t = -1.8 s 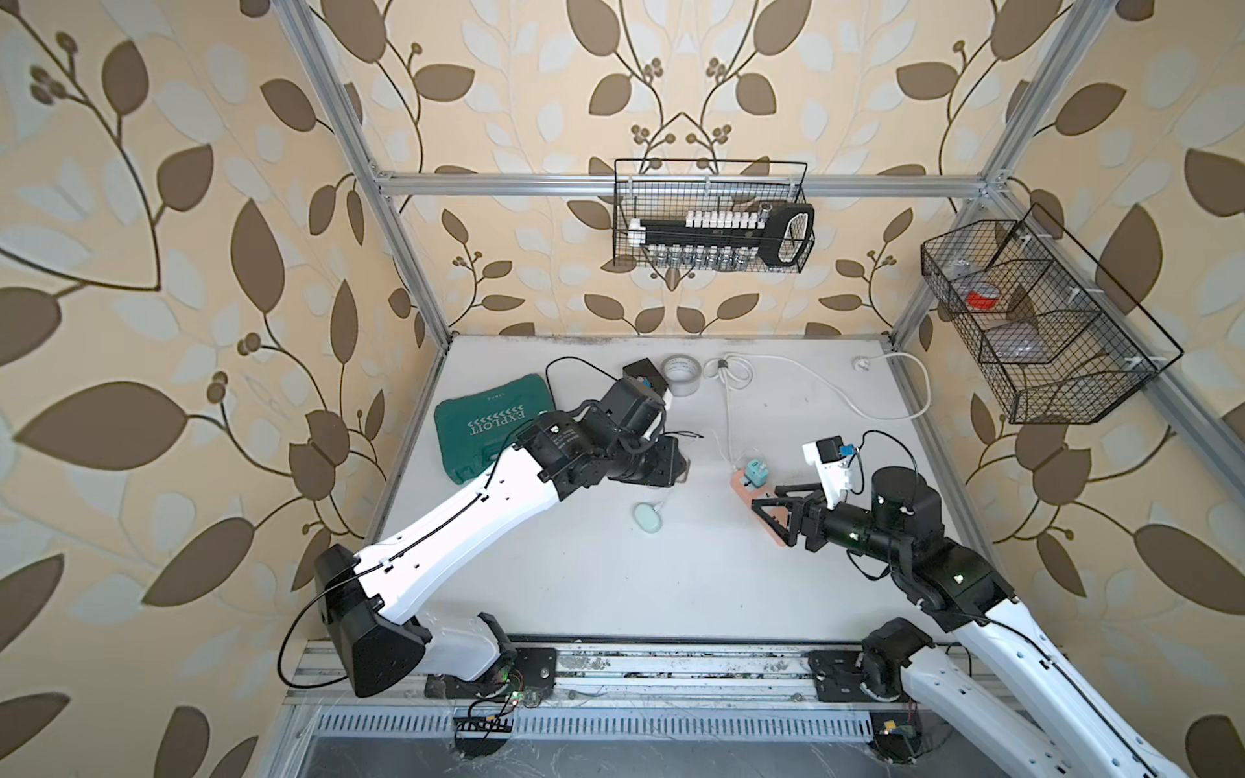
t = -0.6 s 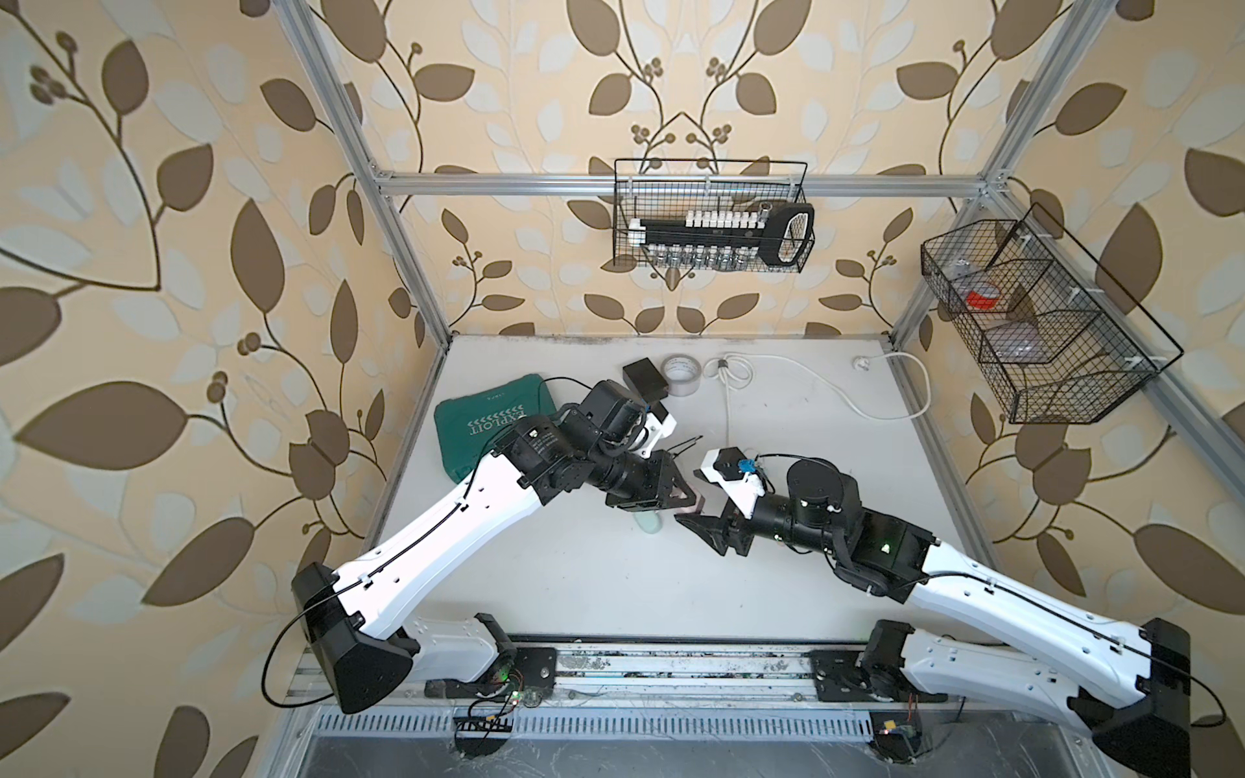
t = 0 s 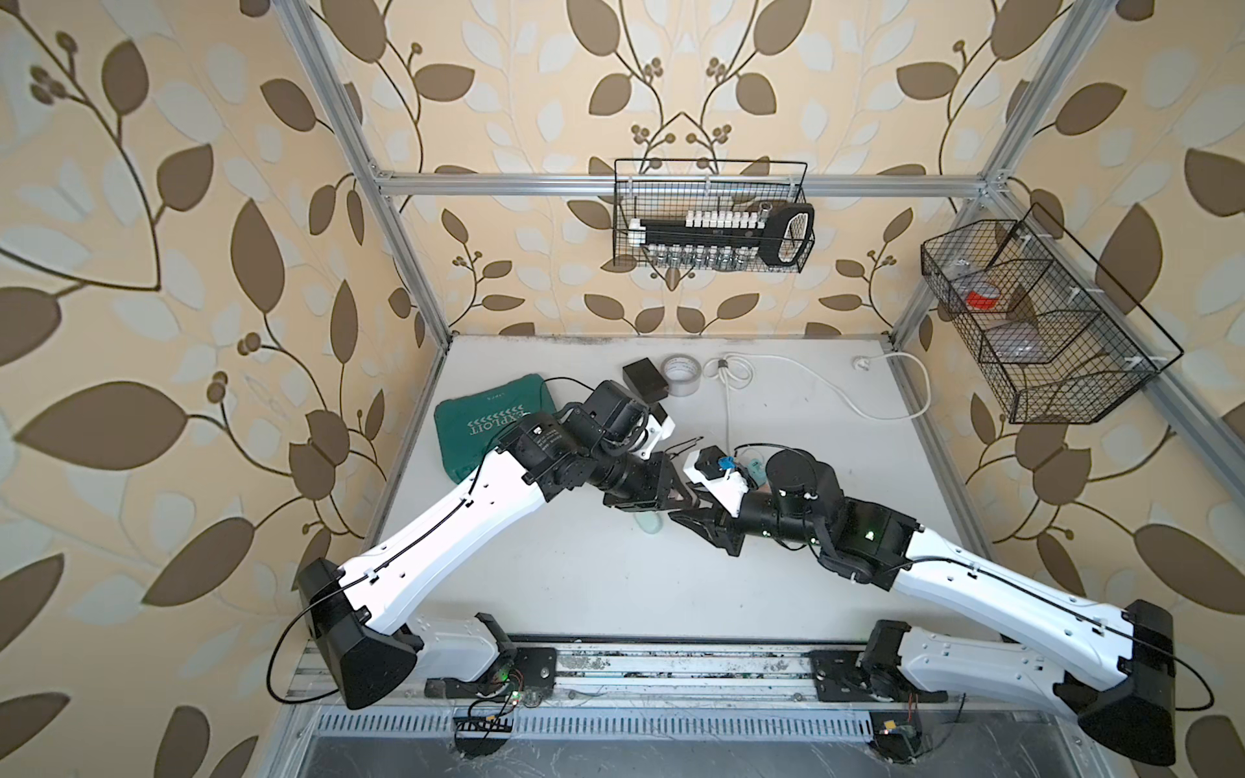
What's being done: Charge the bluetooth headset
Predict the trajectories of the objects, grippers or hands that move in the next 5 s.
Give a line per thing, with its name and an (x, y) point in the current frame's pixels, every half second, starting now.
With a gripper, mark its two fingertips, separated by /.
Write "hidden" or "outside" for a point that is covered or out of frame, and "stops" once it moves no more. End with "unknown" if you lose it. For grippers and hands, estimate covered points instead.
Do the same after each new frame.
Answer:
pink USB charger plug: (681, 498) (677, 488) (688, 467) (681, 454) (683, 451) (681, 451) (681, 453) (679, 478) (675, 504) (679, 496) (681, 492)
robot's left gripper: (677, 504)/(689, 503) (656, 499)/(704, 498) (618, 479)/(658, 487) (640, 482)/(672, 494) (663, 467)/(686, 480) (677, 471)/(691, 481) (672, 473)/(691, 484) (653, 452)/(676, 471) (659, 453)/(684, 468) (664, 477)/(686, 492) (675, 486)/(684, 496)
robot's right gripper: (671, 514)/(681, 491) (669, 511)/(679, 490) (676, 476)/(684, 464) (677, 461)/(679, 455) (677, 460)/(675, 455) (674, 461)/(672, 456) (674, 464)/(671, 458) (672, 487)/(671, 478) (669, 513)/(670, 500) stops

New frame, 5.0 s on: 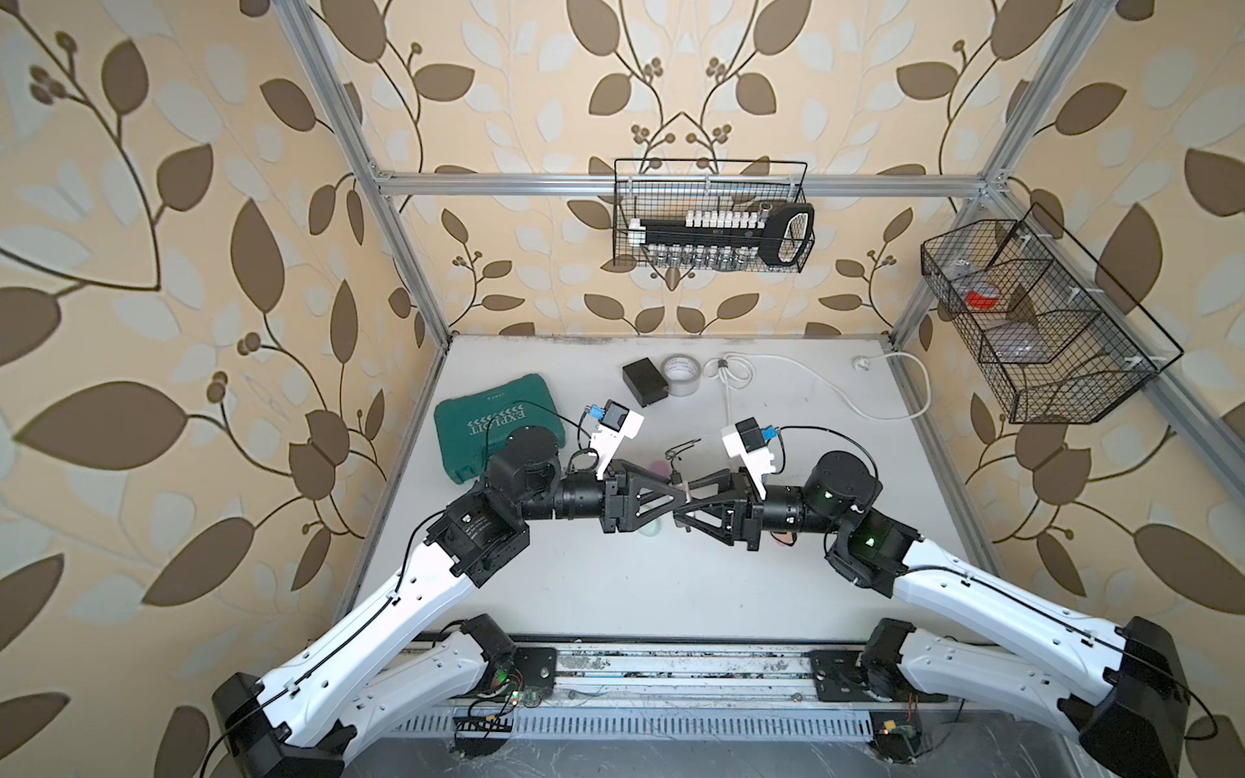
robot's left gripper: (675, 486)/(684, 496) (673, 485)/(682, 493) (674, 491)/(683, 499) (672, 490)/(687, 505) (660, 489)/(680, 511) (680, 486)/(690, 497) (683, 487)/(691, 497) (683, 491)/(689, 500) (675, 508)/(683, 517) (680, 524)/(685, 533) (680, 531)/(684, 540)
robot's right gripper: (674, 512)/(673, 497) (673, 516)/(672, 495) (677, 518)/(677, 498) (678, 515)/(678, 502) (680, 490)/(679, 478) (682, 487)/(679, 476) (682, 483)/(680, 472) (682, 484)/(680, 471) (702, 488)/(703, 469) (697, 520)/(690, 499) (688, 524)/(683, 507)

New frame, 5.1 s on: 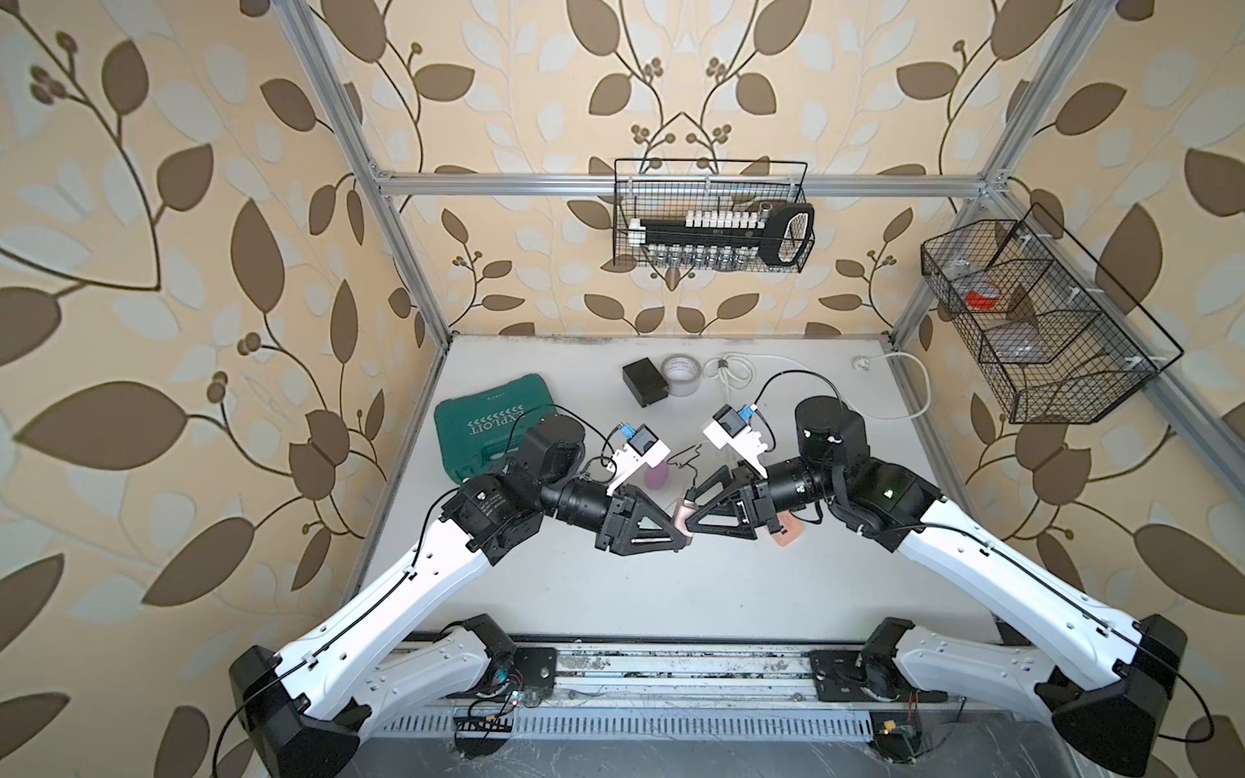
pink USB charger plug: (685, 517) (685, 520) (687, 521) (709, 495) (764, 429) (805, 398) (802, 445) (799, 489) (788, 496) hidden hidden
black USB charging cable: (687, 465) (688, 466) (690, 465) (704, 452) (766, 424) (858, 423) (844, 442) (830, 460) (823, 473) stops
robot's left gripper: (680, 531)/(684, 540) (680, 533)/(684, 542) (679, 533)/(684, 543) (656, 508)/(681, 531) (638, 493)/(671, 512) (632, 496)/(668, 511) (634, 505)/(671, 513) (634, 508)/(671, 512) (629, 511)/(666, 513) stops
robot's right gripper: (688, 525)/(683, 509) (684, 520)/(681, 507) (684, 520)/(681, 510) (709, 475)/(714, 466) (773, 408)/(785, 402) (828, 368)/(847, 366) (814, 450)/(835, 453) (803, 475)/(820, 485) (792, 479)/(807, 493) (783, 473)/(799, 488) (782, 473)/(797, 487)

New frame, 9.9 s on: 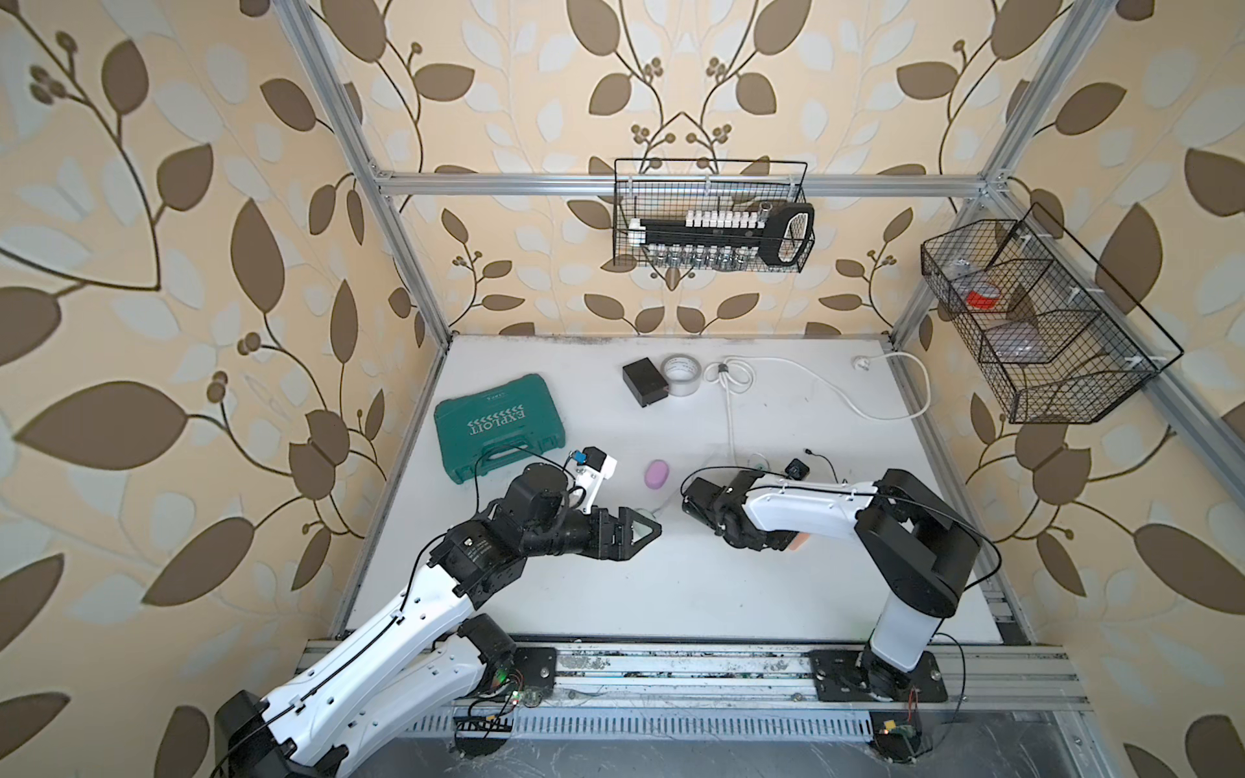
black USB charging cable: (827, 478) (835, 486) (835, 486) (835, 486) (835, 486) (835, 486) (835, 486) (833, 486) (824, 465) (801, 483) (772, 506)
robot's left gripper: (623, 524)/(659, 528) (624, 524)/(659, 528) (621, 513)/(659, 514) (622, 512)/(662, 510) (617, 512)/(658, 509) (615, 510)/(656, 507) (614, 509)/(655, 506) (614, 510)/(655, 506) (617, 500)/(659, 496) (643, 481)/(669, 485) (669, 503)/(676, 511)
robot's right gripper: (769, 495)/(799, 520) (764, 496)/(810, 523) (800, 469)/(848, 480) (798, 433)/(833, 440) (805, 444)/(831, 449) (803, 446)/(822, 449) (805, 456)/(818, 459) (810, 458)/(811, 458) (800, 409)/(801, 409) (736, 468)/(737, 468) (682, 521)/(682, 521)

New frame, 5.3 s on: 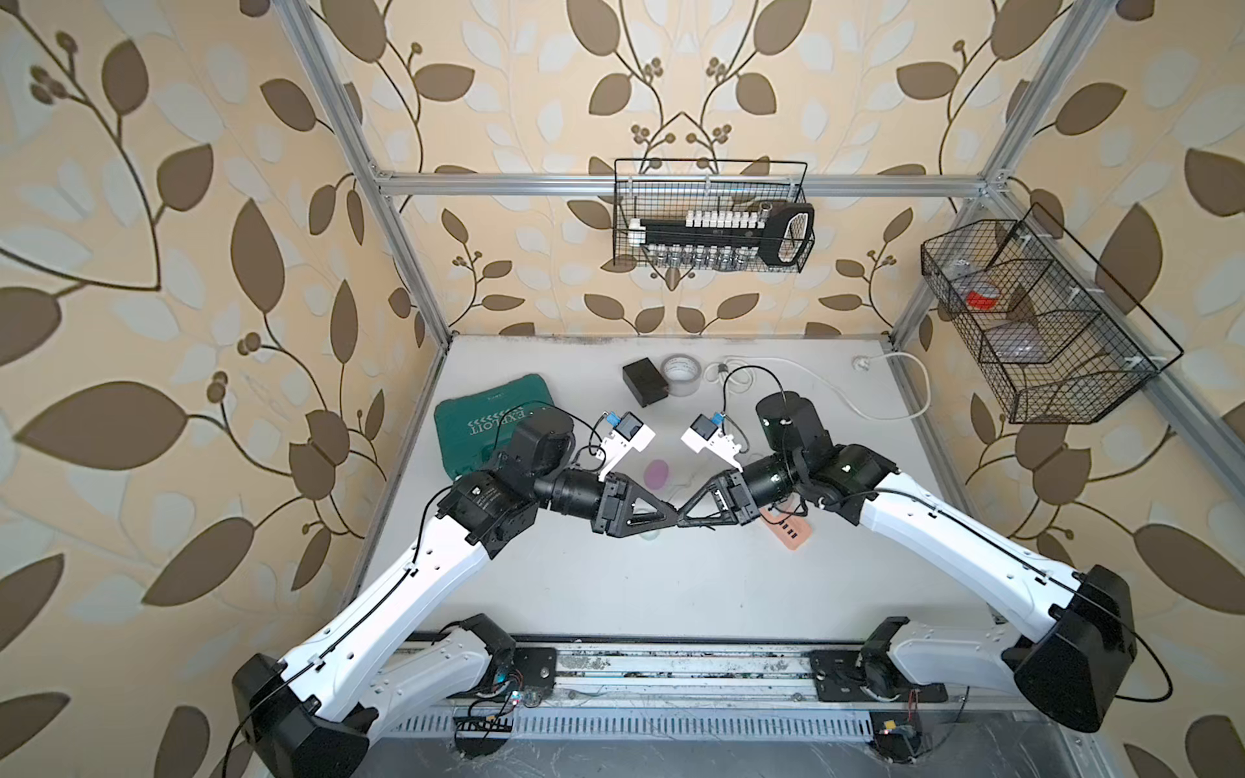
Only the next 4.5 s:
robot's right gripper: (677, 522)/(677, 521) (678, 521)/(678, 521) (675, 523)/(675, 523) (676, 525)/(675, 523) (688, 513)/(690, 503) (673, 511)/(677, 500) (666, 503)/(667, 494) (674, 511)/(674, 502) (671, 513)/(671, 510) (670, 512)/(670, 512)

